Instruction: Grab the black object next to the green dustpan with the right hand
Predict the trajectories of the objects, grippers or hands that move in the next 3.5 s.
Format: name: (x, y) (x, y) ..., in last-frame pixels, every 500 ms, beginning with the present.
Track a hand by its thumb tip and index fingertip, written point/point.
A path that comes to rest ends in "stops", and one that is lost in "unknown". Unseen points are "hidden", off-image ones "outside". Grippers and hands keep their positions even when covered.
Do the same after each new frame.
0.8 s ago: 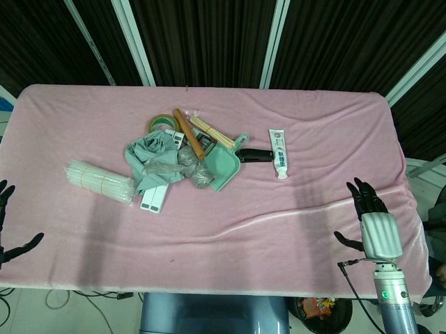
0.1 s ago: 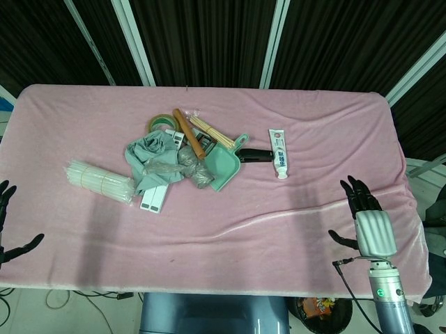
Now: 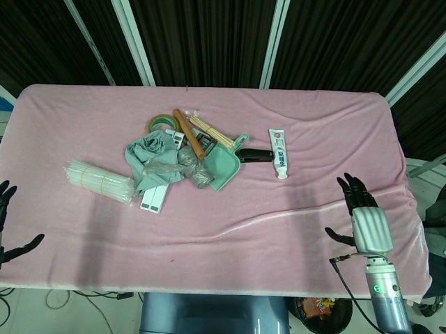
black stapler-like object: (254, 155) (254, 155) (254, 155) (252, 155) (237, 155) (237, 148) (266, 147) (288, 182)
green dustpan: (222, 164) (222, 164) (222, 164) (222, 164) (209, 167) (197, 160) (190, 168) (187, 178)
pack of bamboo skewers: (211, 131) (211, 131) (211, 131) (211, 132) (204, 133) (196, 132) stops
calculator: (203, 142) (203, 142) (203, 142) (203, 142) (199, 146) (202, 156) (207, 164) (208, 166)
gray plastic bag roll: (194, 168) (194, 168) (194, 168) (193, 168) (184, 171) (178, 177) (178, 181) (177, 182)
left robot hand: (43, 235)/(16, 186) (44, 235)/(17, 186) (45, 235)/(19, 186) (45, 234)/(19, 185) (46, 233)/(19, 184) (47, 234)/(21, 185) (48, 235)/(22, 186) (50, 237)/(26, 188)
right robot hand: (325, 228)/(337, 178) (275, 186)/(277, 134) (254, 168)/(259, 131) (238, 154)/(244, 133) (224, 156)/(229, 142) (220, 146)/(224, 132) (245, 140)/(251, 126) (265, 173)/(272, 159)

